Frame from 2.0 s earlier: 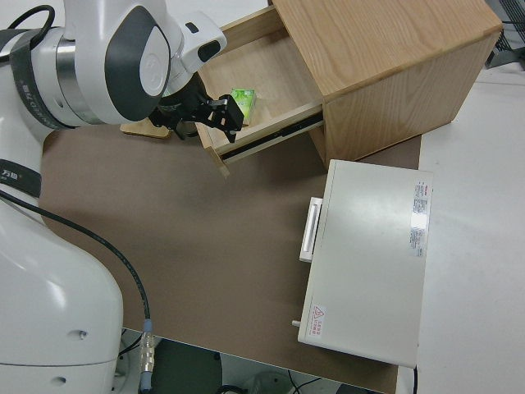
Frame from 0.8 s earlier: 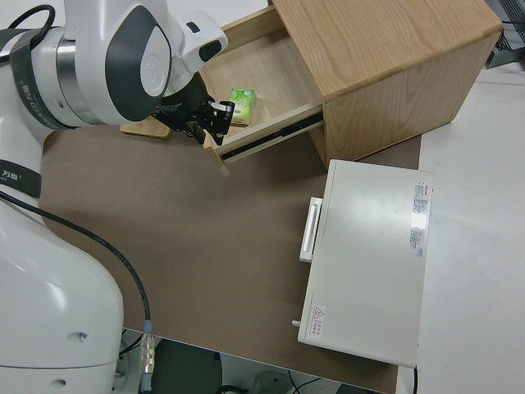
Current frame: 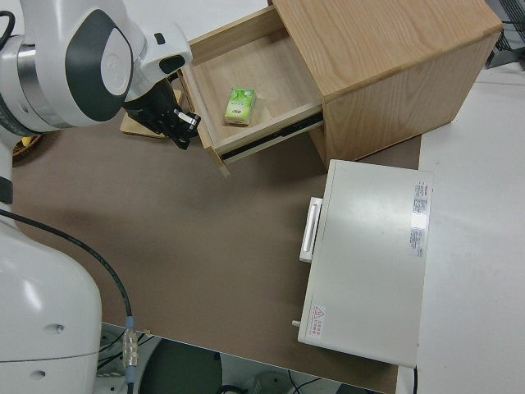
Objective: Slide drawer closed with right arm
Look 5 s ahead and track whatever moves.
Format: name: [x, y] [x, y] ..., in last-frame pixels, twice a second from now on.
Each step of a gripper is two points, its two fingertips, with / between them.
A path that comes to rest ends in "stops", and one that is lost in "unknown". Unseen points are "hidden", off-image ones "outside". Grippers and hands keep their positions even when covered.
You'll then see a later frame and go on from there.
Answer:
wooden drawer with black handle: [249, 89] [249, 89] [249, 89] [249, 89] [249, 89] [249, 89] [249, 89] [249, 89] [249, 88] [256, 86] [263, 82]
small green tissue pack: [240, 107] [240, 107] [240, 107] [240, 107] [240, 107] [240, 107] [240, 107] [240, 107] [241, 106] [247, 104] [254, 100]
black robot gripper: [185, 149]/[183, 148] [153, 151]/[151, 150] [129, 152]/[126, 151] [113, 154]/[110, 153] [115, 160]/[112, 159] [125, 166]/[123, 165] [144, 162]/[141, 161] [162, 159]/[160, 158] [180, 155]/[177, 155] [191, 151]/[189, 151] [203, 147]/[200, 146]

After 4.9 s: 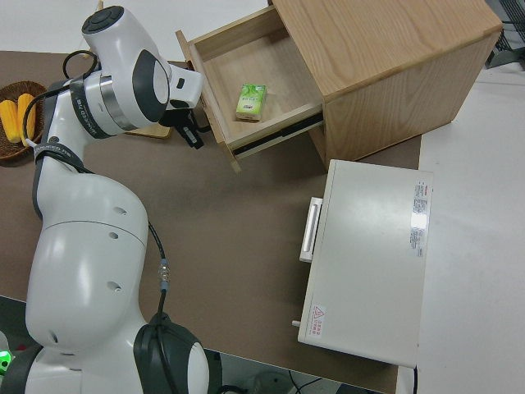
wooden drawer with black handle: [260, 84] [273, 78] [285, 73] [297, 68] [307, 64] [316, 60] [324, 57] [332, 53] [341, 49] stops
small green tissue pack: [251, 102] [264, 96] [277, 91] [289, 85] [299, 82] [308, 78] hidden hidden hidden hidden hidden
black robot gripper: [199, 149]/[197, 148] [212, 142]/[209, 141] [225, 135]/[222, 135] [238, 128]/[234, 129] [249, 125]/[246, 126] [261, 122]/[257, 123] [271, 122]/[268, 123] [282, 121]/[278, 122] [294, 119]/[290, 120] stops

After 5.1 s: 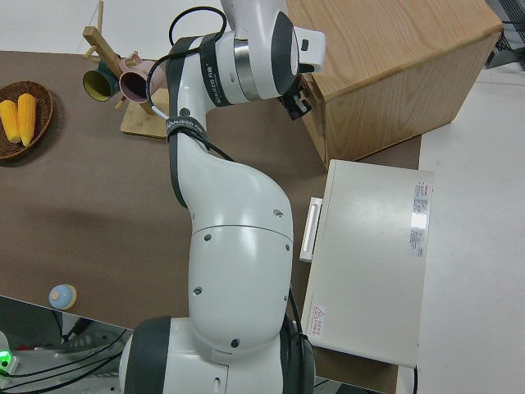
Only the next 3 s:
black robot gripper: [299, 118]/[294, 119] [270, 114]/[266, 115] [241, 109]/[237, 110] [215, 105]/[210, 106] [227, 107]/[205, 105] [238, 108]/[199, 105] [245, 109]/[196, 104]

